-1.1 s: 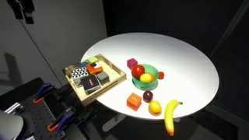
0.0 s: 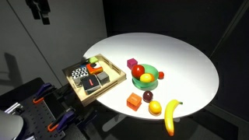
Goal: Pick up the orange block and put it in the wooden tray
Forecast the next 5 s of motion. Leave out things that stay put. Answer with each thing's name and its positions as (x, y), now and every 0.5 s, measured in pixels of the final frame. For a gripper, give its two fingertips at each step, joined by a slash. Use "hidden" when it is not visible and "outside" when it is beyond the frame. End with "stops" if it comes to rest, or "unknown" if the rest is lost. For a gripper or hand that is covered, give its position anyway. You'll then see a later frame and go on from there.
gripper: (46, 25)/(37, 20) (66, 28)/(58, 23) (84, 30)/(76, 23) (101, 38)/(92, 29) (114, 55)/(104, 46) (122, 64)/(111, 54) (123, 64)/(111, 54) (124, 73)/(113, 62) (130, 89)/(119, 76) (138, 94)/(125, 81) (144, 98)/(130, 86)

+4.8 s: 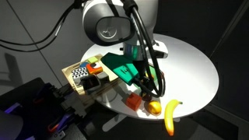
orange block: (134, 101) (134, 101) (133, 102) (133, 102) (133, 101) (132, 92) (126, 79) (120, 73) (116, 70) (114, 74) (114, 73)
gripper: (142, 95)/(128, 83) (143, 101)/(129, 89) (141, 105)/(127, 93) (138, 106)/(128, 98) (138, 104)/(130, 98) (136, 95)/(128, 90) (130, 81)/(122, 78) (123, 75)/(116, 72) (118, 71)/(112, 69) (118, 71)/(107, 68) (114, 70)/(103, 65)

